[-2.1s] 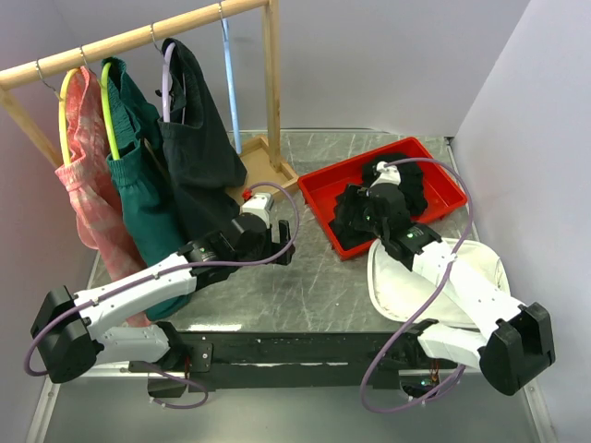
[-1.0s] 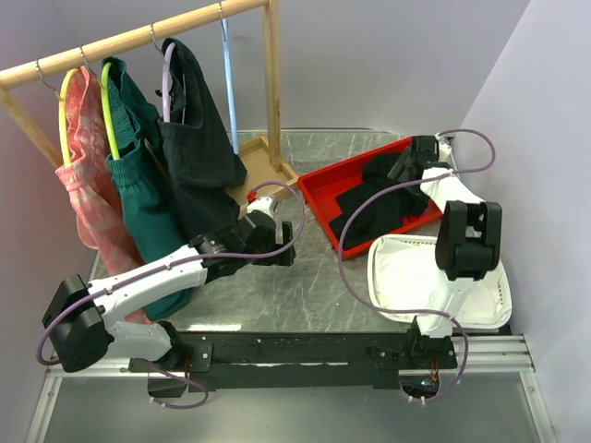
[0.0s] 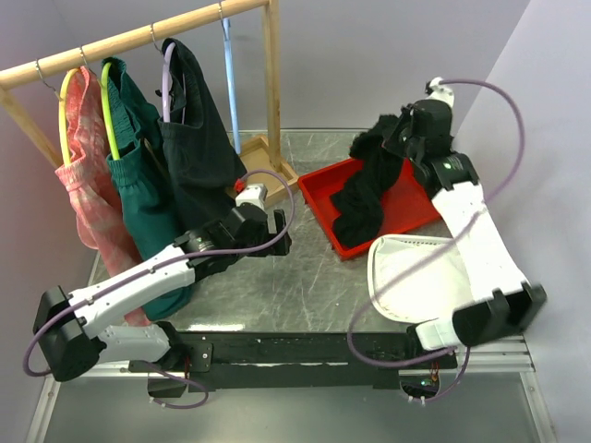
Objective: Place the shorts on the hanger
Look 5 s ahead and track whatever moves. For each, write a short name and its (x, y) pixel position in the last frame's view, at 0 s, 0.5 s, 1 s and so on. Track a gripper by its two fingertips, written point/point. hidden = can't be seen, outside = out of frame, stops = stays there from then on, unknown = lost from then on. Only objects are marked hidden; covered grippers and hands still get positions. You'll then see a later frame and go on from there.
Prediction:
black shorts: (367, 182) (362, 176) (351, 181) (342, 182) (323, 192) (292, 221) (284, 268) (283, 269) (284, 267) (284, 257) (286, 221)
left gripper: (284, 236)/(270, 238) (293, 218)/(279, 224) (315, 198)/(305, 205) (308, 185)/(301, 187) (273, 174)/(269, 176) (248, 186)/(244, 189) (271, 247)/(266, 249) (258, 244)/(251, 245) (252, 234)/(244, 236) (245, 224)/(240, 226) (222, 191)/(218, 194)
right gripper: (384, 144)/(387, 147) (370, 132)/(373, 136) (351, 140)/(354, 145) (341, 146)/(343, 151) (344, 162)/(347, 166) (335, 196)/(338, 201) (320, 250)/(322, 242) (323, 263)/(325, 249) (331, 267)/(334, 256) (336, 241)/(338, 236) (359, 173)/(362, 168)

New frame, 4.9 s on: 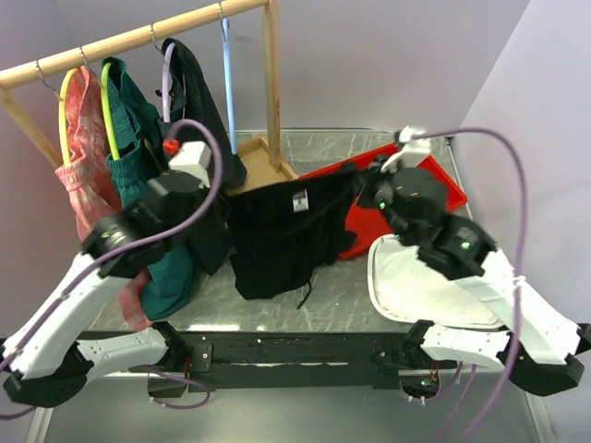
black shorts: (287, 230) (284, 197) (286, 196) (272, 213) (287, 251) (292, 263) stops
left gripper: (228, 198)/(224, 201) (205, 171)/(201, 175) (197, 162)/(193, 167) (203, 164)/(200, 169) (248, 218)/(244, 221) (267, 236)/(256, 239) (271, 200)/(254, 204) (251, 136)/(234, 139) (245, 123)/(231, 125) (236, 122)/(229, 123) (226, 129)/(221, 130)
right gripper: (356, 184)/(358, 179) (367, 144)/(370, 140) (356, 133)/(360, 128) (351, 156)/(354, 152) (360, 217)/(362, 212) (359, 238)/(361, 233) (355, 236)/(357, 231) (348, 235)/(350, 230) (341, 234)/(342, 230) (337, 236)/(339, 231) (335, 237)/(337, 232)

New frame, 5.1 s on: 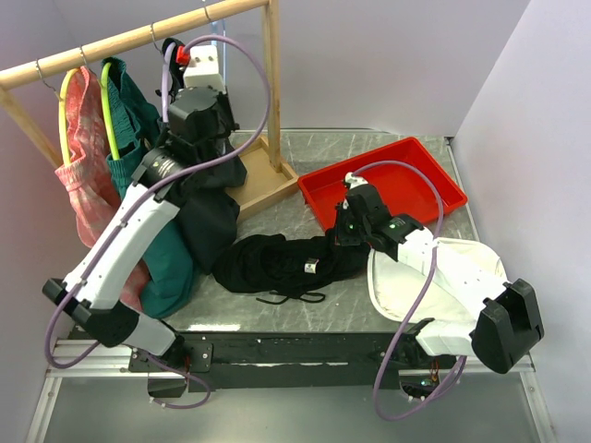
black shorts: (292, 264) (292, 264) (292, 264) (292, 264) (294, 262) (296, 261) (299, 259) (302, 256) stops
light blue hanger: (219, 83) (217, 90) (220, 126) (233, 193) (243, 220) (253, 246) (267, 254) (287, 245) (303, 242) (311, 243) (314, 240)
left gripper: (225, 130)/(220, 131) (219, 144)/(213, 145) (205, 182)/(200, 183) (208, 222)/(202, 224) (215, 246)/(209, 245) (222, 269)/(216, 267) (236, 275)/(230, 272) (258, 266)/(251, 263) (277, 263)/(271, 259) (286, 263)/(279, 258) (293, 260)/(285, 256)
right gripper: (335, 237)/(337, 233) (333, 237)/(335, 233) (335, 237)/(336, 233) (340, 237)/(342, 232) (341, 231)/(343, 226) (341, 224)/(344, 220) (341, 220)/(344, 215) (340, 216)/(343, 212) (341, 219)/(344, 214) (331, 221)/(340, 212) (318, 215)/(329, 209)

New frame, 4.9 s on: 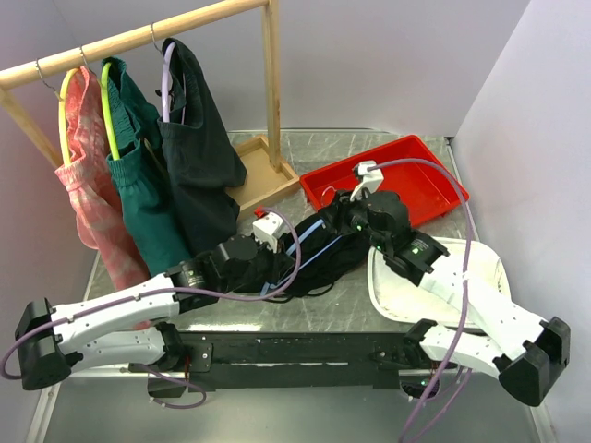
black shorts: (304, 256) (304, 256) (304, 256) (297, 257) (295, 257) (295, 256) (297, 253) (297, 251) (294, 248) stops
light blue hanger: (313, 241) (316, 237) (318, 234) (319, 239) (320, 240) (323, 235) (330, 225) (330, 211) (323, 201) (320, 198) (319, 195)
left gripper: (292, 260)/(284, 257) (295, 258)/(285, 254) (300, 250)/(284, 247) (291, 244)/(275, 244) (285, 245)/(271, 245) (277, 243)/(269, 244) (269, 248)/(263, 250) (265, 250)/(261, 253) (261, 248)/(257, 252) (253, 242)/(249, 245) (246, 236)/(242, 239)
right gripper: (319, 216)/(330, 209) (318, 212)/(329, 207) (323, 213)/(331, 209) (328, 215)/(333, 212) (333, 217)/(338, 215) (336, 213)/(341, 210) (343, 199)/(348, 197) (344, 188)/(350, 186) (342, 177)/(348, 175) (341, 174)/(347, 172) (341, 171)/(346, 169)

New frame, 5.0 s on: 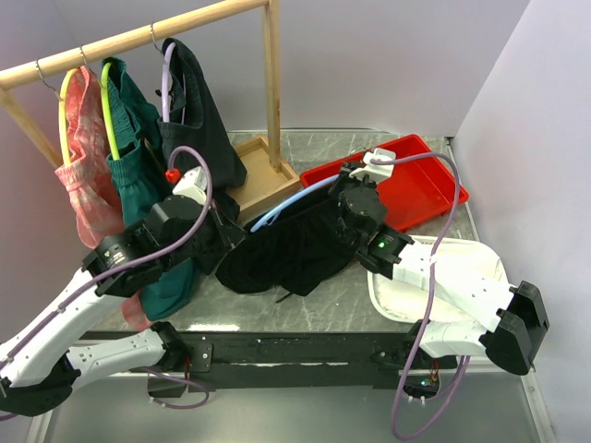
black shorts: (291, 246) (291, 242) (298, 237) (303, 239) (304, 238) (300, 238) (297, 236) (300, 232) (305, 225) (300, 222) (298, 229)
light blue hanger: (319, 195) (319, 187) (320, 192) (326, 196) (325, 197) (322, 194) (320, 191) (316, 188) (318, 180) (313, 174) (310, 182)
left gripper: (246, 235)/(242, 239) (245, 226)/(241, 230) (249, 228)/(246, 232) (251, 232)/(247, 235) (247, 232)/(243, 235) (240, 226)/(236, 230) (239, 220)/(235, 224) (259, 212)/(255, 215) (271, 191)/(268, 195) (277, 179)/(272, 184) (248, 221)/(235, 227)
right gripper: (341, 171)/(346, 169) (342, 163)/(348, 161) (345, 169)/(351, 167) (350, 172)/(355, 171) (350, 173)/(356, 172) (349, 167)/(354, 167) (344, 164)/(349, 163) (324, 165)/(330, 163) (321, 154)/(326, 152) (311, 146)/(317, 144) (306, 150)/(310, 147)

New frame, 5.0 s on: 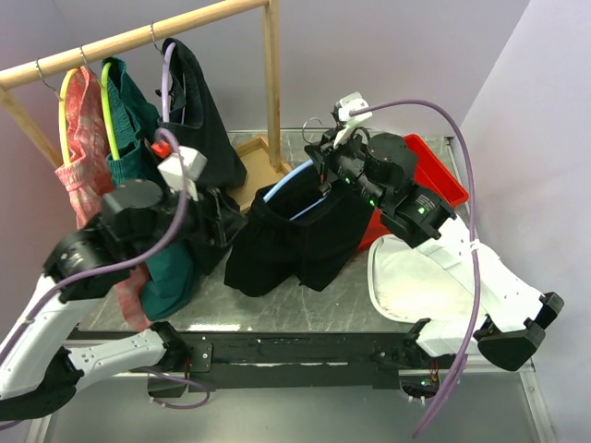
black shorts: (298, 229) (301, 233) (300, 233) (298, 234) (296, 233) (286, 229) (259, 216) (236, 191) (237, 173) (238, 152) (233, 144)
light blue hanger: (310, 182) (312, 186) (312, 186) (308, 187) (303, 187) (283, 176) (245, 153) (217, 122) (218, 102) (222, 74) (211, 61)
left gripper: (248, 221)/(235, 227) (265, 235)/(253, 240) (270, 237)/(258, 243) (270, 240)/(259, 238) (265, 238)/(258, 234) (255, 229)/(249, 226) (226, 213)/(219, 209) (211, 188)/(204, 186) (224, 165)/(216, 163) (234, 140)/(225, 138) (226, 123)/(217, 122)
right gripper: (306, 150)/(310, 147) (307, 155)/(311, 151) (307, 156)/(311, 152) (302, 156)/(307, 152) (297, 155)/(302, 151) (296, 152)/(310, 144) (335, 148)/(347, 142) (329, 157)/(340, 157) (319, 162)/(331, 165) (315, 164)/(327, 166) (315, 163)/(326, 166)

